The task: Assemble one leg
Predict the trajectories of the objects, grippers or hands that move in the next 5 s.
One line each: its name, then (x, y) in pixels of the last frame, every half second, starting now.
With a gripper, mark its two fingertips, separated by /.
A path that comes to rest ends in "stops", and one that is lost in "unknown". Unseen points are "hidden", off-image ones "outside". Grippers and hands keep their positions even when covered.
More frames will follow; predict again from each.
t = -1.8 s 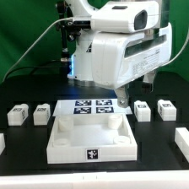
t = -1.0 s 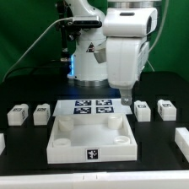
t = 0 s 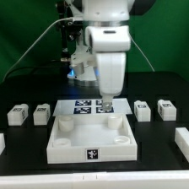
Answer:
white square tabletop: (92, 138) (92, 138) (93, 140) (93, 142) (95, 143) (118, 149) (138, 155) (145, 156) stops
gripper: (107, 108)/(103, 97) (89, 129)/(88, 116) (88, 128)/(88, 120) (88, 125)/(88, 124) (88, 125)/(88, 124) (109, 128)/(109, 127) (128, 136)/(128, 134) (134, 135)/(133, 134) (133, 137)/(132, 132) (134, 143)/(131, 127) (134, 143)/(131, 127)

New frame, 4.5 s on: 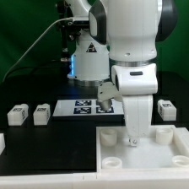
gripper: (134, 143)/(131, 127) (134, 143)/(131, 127) (134, 140)/(131, 125) (140, 118)/(151, 106) (160, 114)/(185, 106) (160, 113)/(187, 106) (159, 107)/(187, 104) (159, 109)/(186, 106) (162, 106)/(187, 105) (160, 108)/(187, 108) (159, 111)/(185, 111)

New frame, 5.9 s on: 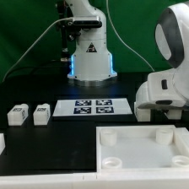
white table leg with tags: (171, 110) (171, 106) (171, 100) (167, 78) (168, 72) (179, 74) (187, 73) (182, 88) (178, 106) (180, 120) (183, 133)
gripper: (167, 111)/(179, 111) (167, 111)/(179, 111) (166, 102)/(179, 101) (159, 78)/(174, 76) (160, 69)/(176, 67) (168, 67)/(183, 64) (179, 65)/outside (181, 72)/outside (170, 97)/(187, 95) (169, 118)/(187, 116) (176, 126)/outside

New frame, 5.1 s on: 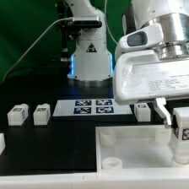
white table leg with tags: (184, 136) (183, 141) (183, 141) (183, 141) (183, 141) (183, 141) (183, 141) (183, 141) (183, 141) (181, 141) (179, 140)
gripper: (176, 126)/outside (177, 132)/outside (174, 133)/outside (163, 135)/outside (162, 135)/outside (163, 130)/outside (169, 116)/outside (167, 124)/outside (165, 129)/outside (157, 138)/outside (168, 137)/(187, 134)

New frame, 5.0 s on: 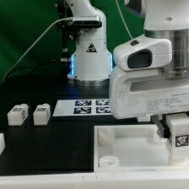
white table leg with tags: (179, 140) (181, 141) (179, 141) (184, 140) (187, 142) (187, 142) (187, 142) (185, 142) (182, 141) stops
gripper: (168, 137)/(187, 134) (171, 136)/outside (175, 135)/outside (184, 136)/outside (187, 136)/outside (181, 129)/outside (173, 130)/outside (173, 135)/outside (181, 134)/outside (187, 135)/outside (182, 132)/outside

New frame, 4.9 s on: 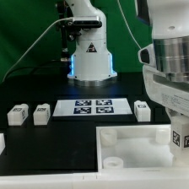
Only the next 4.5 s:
gripper: (183, 132)/outside (173, 129)/outside (164, 135)/outside (172, 134)/outside (176, 134)/outside (179, 133)/(187, 140) (175, 130)/outside (172, 132)/outside (166, 136)/outside (177, 135)/outside

